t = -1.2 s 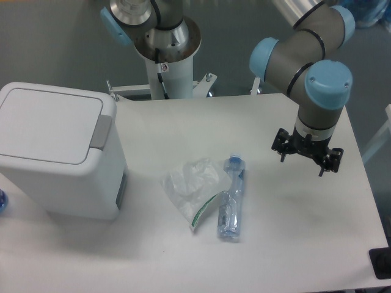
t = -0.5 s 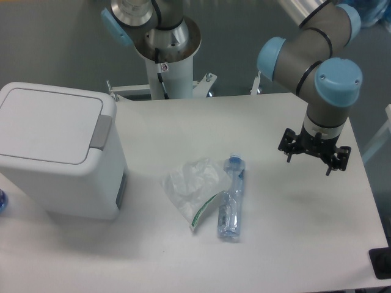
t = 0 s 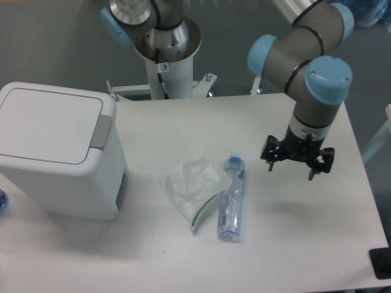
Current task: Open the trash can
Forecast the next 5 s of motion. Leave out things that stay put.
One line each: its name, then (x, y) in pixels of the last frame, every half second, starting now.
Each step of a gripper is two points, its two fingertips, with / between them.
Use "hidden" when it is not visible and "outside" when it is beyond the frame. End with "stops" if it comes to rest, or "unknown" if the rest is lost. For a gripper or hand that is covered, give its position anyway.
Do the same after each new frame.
gripper: (310, 177)/(273, 169) (259, 169)/(221, 160) (223, 156)/(183, 147) (193, 145)/(150, 139) (165, 139)/(122, 130) (150, 144)/(107, 134) (147, 145)/(105, 134) (145, 145)/(102, 134) (146, 147)/(104, 136) (146, 149)/(104, 139) (184, 146)/(141, 139)

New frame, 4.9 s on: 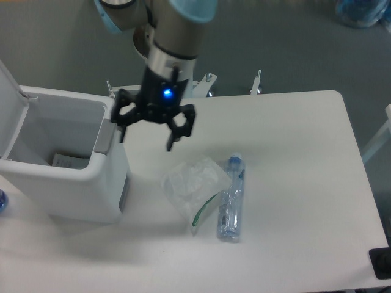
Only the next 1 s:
gripper: (165, 148)/(122, 141) (234, 157)/(190, 153) (288, 160)/(247, 157)

